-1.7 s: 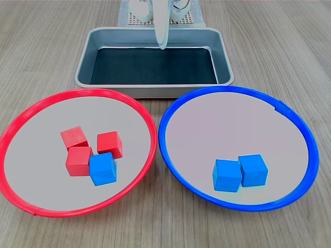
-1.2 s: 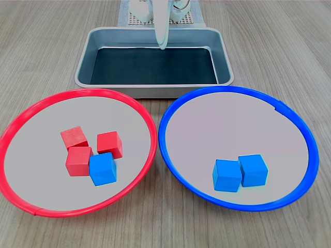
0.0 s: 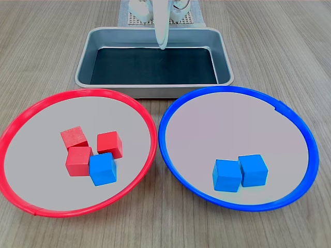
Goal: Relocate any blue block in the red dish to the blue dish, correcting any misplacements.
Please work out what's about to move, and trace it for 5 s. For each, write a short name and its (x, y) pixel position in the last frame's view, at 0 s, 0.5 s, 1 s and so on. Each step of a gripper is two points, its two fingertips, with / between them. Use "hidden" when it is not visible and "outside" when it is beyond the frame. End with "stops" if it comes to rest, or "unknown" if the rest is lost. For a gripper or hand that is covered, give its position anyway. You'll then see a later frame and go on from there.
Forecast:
red block: (110, 145) (110, 145) (110, 145) (110, 145) (110, 145) (110, 145) (110, 145) (110, 145) (112, 145) (115, 145) (119, 150)
white robot gripper: (161, 44)/(162, 49) (161, 44)/(163, 49) (161, 44)/(163, 49) outside outside (25, 103)/(38, 100) (62, 153)/(76, 138) (84, 166)/(94, 153) (85, 171)/(95, 154) (86, 175)/(97, 154) (98, 177)/(104, 157)

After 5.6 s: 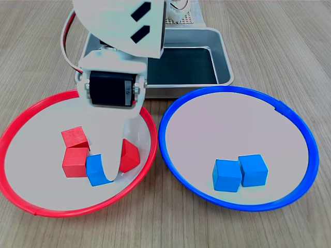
blue block: (100, 169) (99, 168) (98, 171) (97, 173) (96, 173) (120, 155) (184, 108) (206, 107) (206, 129) (215, 136) (224, 144)
red block: (125, 156) (125, 156) (126, 160) stops
white robot gripper: (111, 180)/(113, 159) (93, 183)/(100, 158) (97, 186)/(103, 161) (94, 188)/(100, 163) (83, 190)/(95, 164) (107, 172)/(121, 147) (177, 124)/(179, 105) (202, 122)/(201, 106) (204, 142)/(202, 125) (216, 149)/(212, 132) (228, 156)/(222, 138)

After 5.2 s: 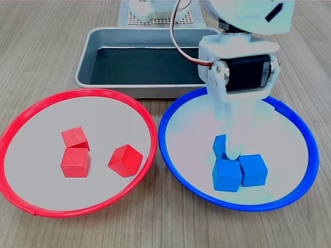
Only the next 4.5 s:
white robot gripper: (233, 159)/(226, 141) (206, 105)/(201, 99) (171, 46)/(170, 50) (155, 26)/(156, 32) (157, 33)/(158, 38) (158, 40)/(159, 45) (158, 43)/(159, 48) stops

